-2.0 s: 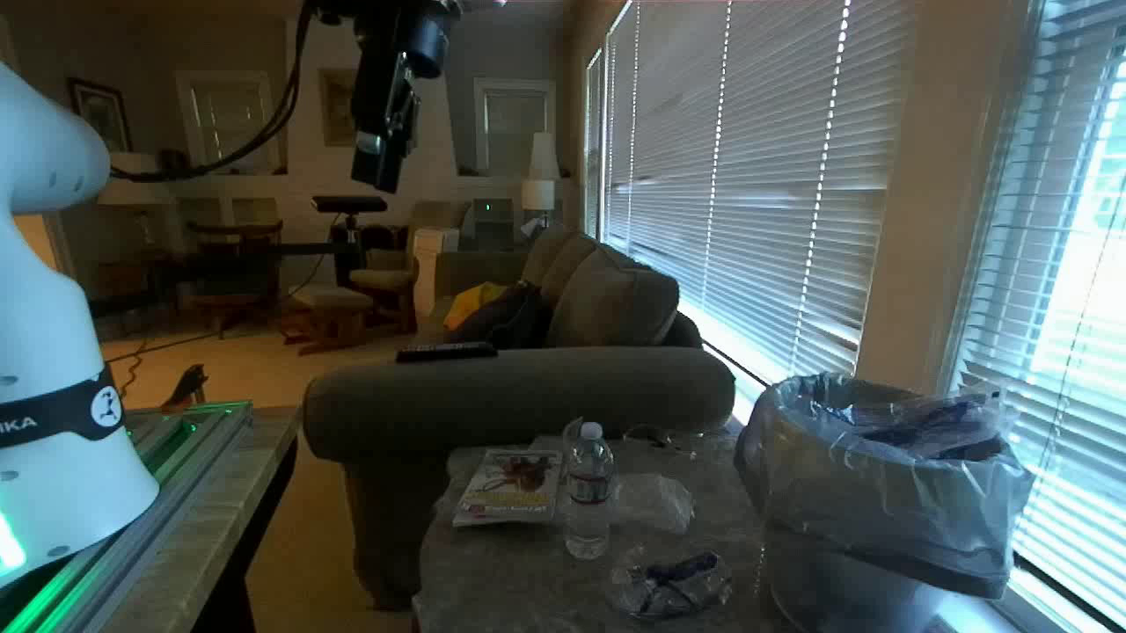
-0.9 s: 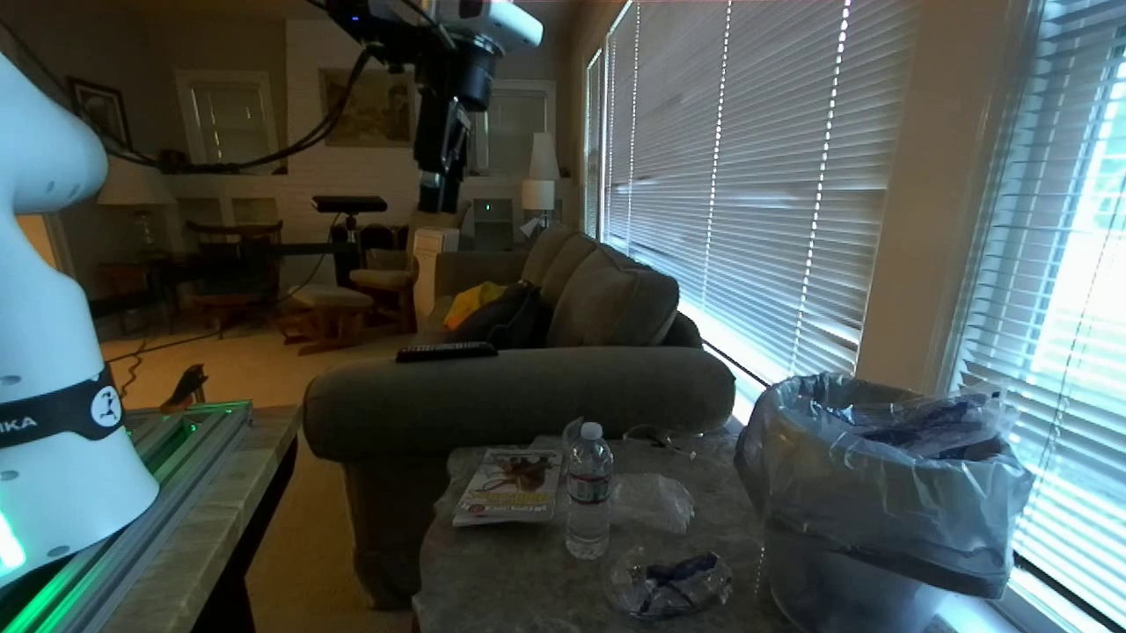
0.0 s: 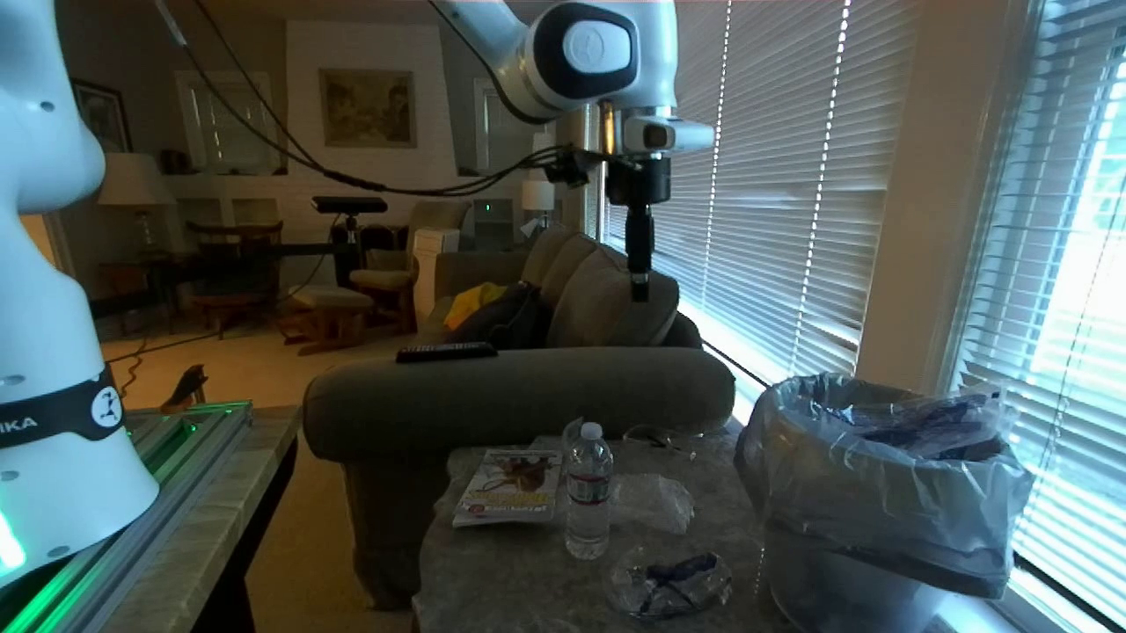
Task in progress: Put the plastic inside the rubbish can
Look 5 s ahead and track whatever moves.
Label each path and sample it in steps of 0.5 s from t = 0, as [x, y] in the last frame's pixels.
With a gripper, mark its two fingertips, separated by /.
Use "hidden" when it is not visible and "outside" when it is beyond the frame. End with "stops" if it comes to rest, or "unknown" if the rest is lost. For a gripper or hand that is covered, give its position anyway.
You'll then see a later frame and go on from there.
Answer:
gripper: [642, 300]/[643, 285] [669, 377]/[667, 357] [650, 414]/[649, 393] [652, 418]/[650, 398] [657, 449]/[653, 425] [661, 474]/[654, 449] [663, 497]/[655, 470] [667, 500]/[658, 472] [666, 513]/[659, 490] [667, 505]/[664, 498] [675, 478]/[675, 477]

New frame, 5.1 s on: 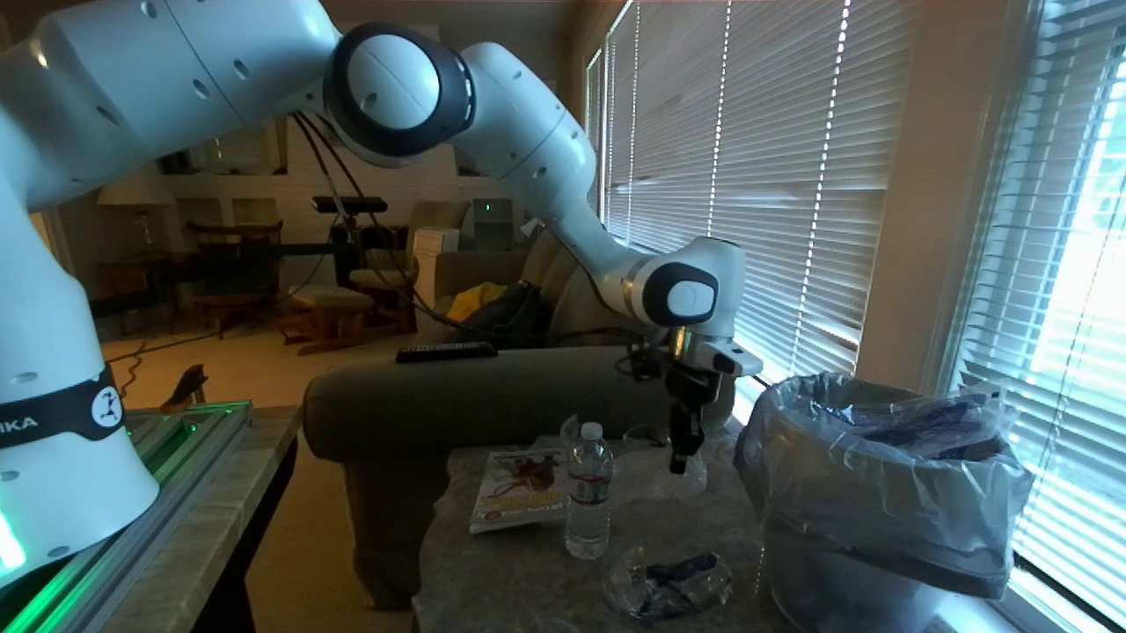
clear bubble wrap: [637, 471] [640, 443] [651, 406] [663, 369] [674, 344] [684, 340] [722, 296] [786, 259] [859, 241] [906, 257] [894, 324]
gripper: [678, 473]/[677, 472] [687, 424]/[686, 423] [697, 365]/[697, 364] [723, 299]/[723, 299] [747, 235]/[747, 234] [748, 199]/[748, 198] [782, 107]/[782, 106] [861, 55]/[862, 53] [958, 11]/[959, 10] [1043, 101]/[1044, 100] [948, 236]/[949, 235]

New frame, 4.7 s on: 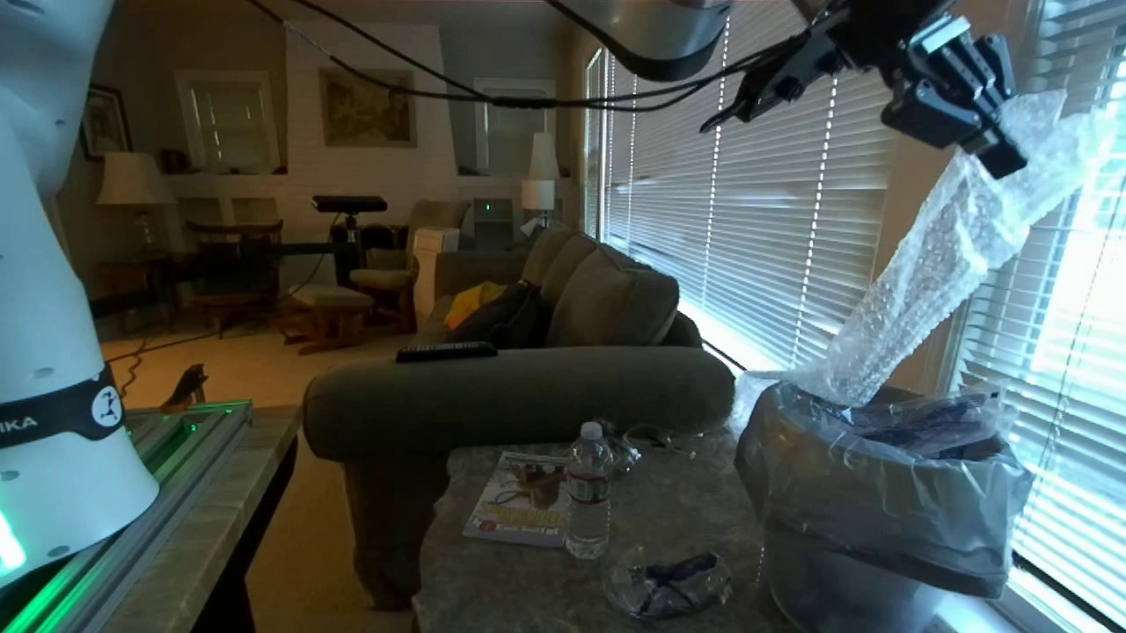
clear bubble wrap: [915, 281] [875, 361] [847, 390] [825, 416] [823, 434] [823, 443] [827, 425] [825, 410] stops
gripper: [1018, 167]/[1020, 165] [904, 287]/[905, 286] [852, 357]/[853, 356] [807, 422]/[808, 422] [825, 462]/[825, 462] [831, 487]/[832, 486] [845, 453]/[856, 437] [862, 374]/[872, 359] [851, 314]/[842, 305] [797, 291]/[783, 285] [718, 346]/[724, 333]

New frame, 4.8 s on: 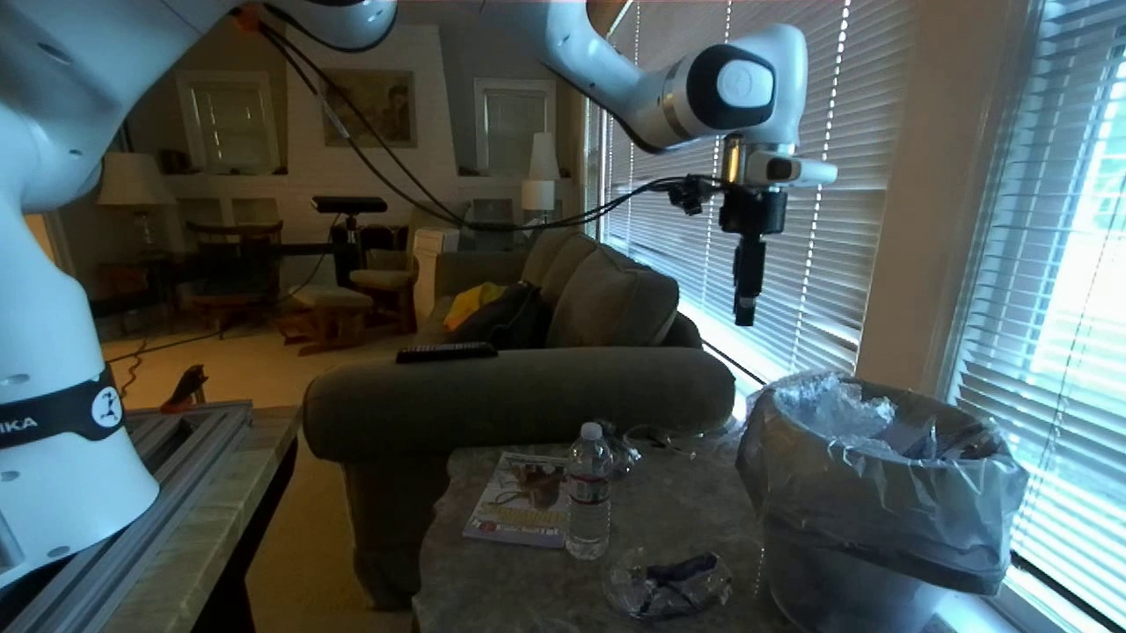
clear bubble wrap: [822, 410] [822, 410] [822, 410] [822, 410] [822, 410] [822, 410] [822, 408] [823, 405] [823, 402] [822, 398] [816, 385]
gripper: [748, 324]/[745, 314] [693, 377]/[710, 358] [685, 411]/[709, 381] [702, 420]/[722, 385] [703, 438]/[724, 404] [711, 439]/[729, 404] [729, 444]/[742, 408] [744, 441]/[749, 421] [748, 431]/[748, 430] [749, 415]/[749, 415] [736, 363]/[736, 363]

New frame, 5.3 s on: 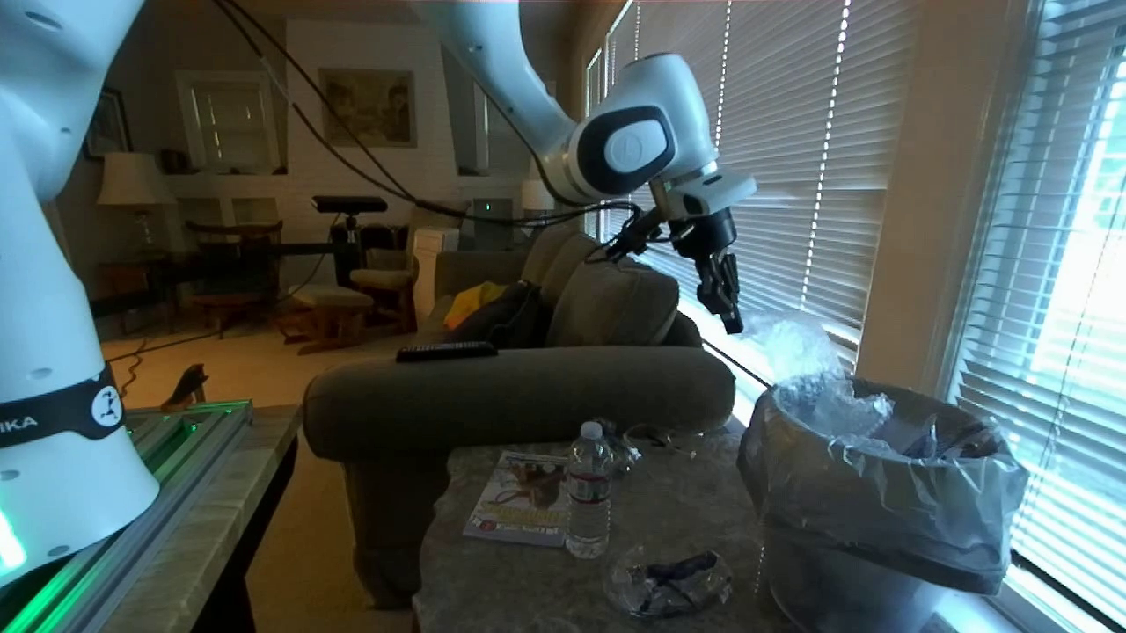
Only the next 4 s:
clear bubble wrap: [813, 376] [825, 382] [843, 389] [854, 406] [866, 424] [867, 429] [869, 434] [866, 411] [867, 424]
gripper: [736, 332]/[737, 331] [761, 331]/[761, 330] [813, 356]/[814, 356] [823, 406]/[824, 405] [843, 443]/[844, 442] [826, 477]/[827, 477] [836, 463]/[857, 455] [848, 421]/[869, 402] [864, 379]/[851, 366]

